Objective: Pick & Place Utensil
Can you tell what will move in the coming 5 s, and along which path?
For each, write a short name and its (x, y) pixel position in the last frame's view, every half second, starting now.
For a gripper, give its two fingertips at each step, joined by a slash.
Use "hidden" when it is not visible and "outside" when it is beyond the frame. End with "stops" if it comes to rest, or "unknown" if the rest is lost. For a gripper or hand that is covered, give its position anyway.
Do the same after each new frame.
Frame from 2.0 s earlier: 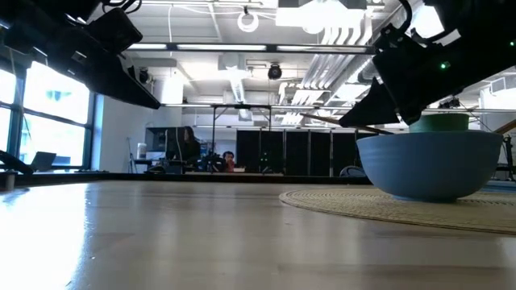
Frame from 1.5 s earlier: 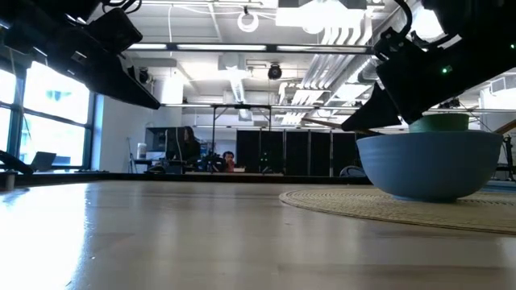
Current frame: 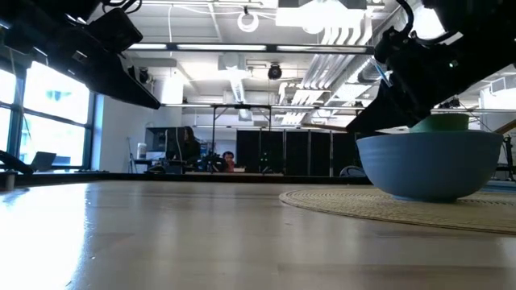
wooden utensil: (349, 130) (360, 122) (360, 118) (357, 131) (355, 135) stops
robot's left gripper: (157, 106)/(154, 105) (157, 106)/(154, 105) (157, 106)/(154, 105) (157, 106)/(154, 105) (157, 106)/(154, 105) (156, 106)/(153, 104) (158, 106)/(155, 105) (164, 95)/(161, 93) (169, 78)/(166, 75) (174, 70)/(170, 66) (173, 79)/(171, 76)
robot's right gripper: (347, 130)/(347, 131) (351, 121)/(351, 121) (354, 118)/(354, 118) (355, 131)/(355, 132) (352, 135)/(352, 136) (349, 130)/(350, 133) (347, 70)/(345, 76) (355, 38)/(351, 46) (366, 12)/(366, 13) outside outside

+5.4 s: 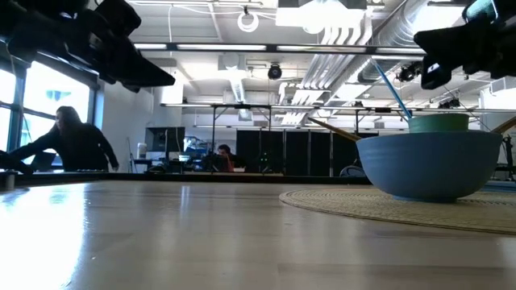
robot's left gripper: (173, 81)/(172, 79) (171, 100)/(171, 100) (148, 74)/(148, 74) (136, 78)/(136, 78) (138, 79)/(138, 79) (129, 75)/(129, 75) (124, 73)/(124, 73) stops
robot's right gripper: (416, 35)/(416, 35) (408, 49)/(407, 49) (407, 60)/(406, 61) (416, 54)/(415, 55) stops

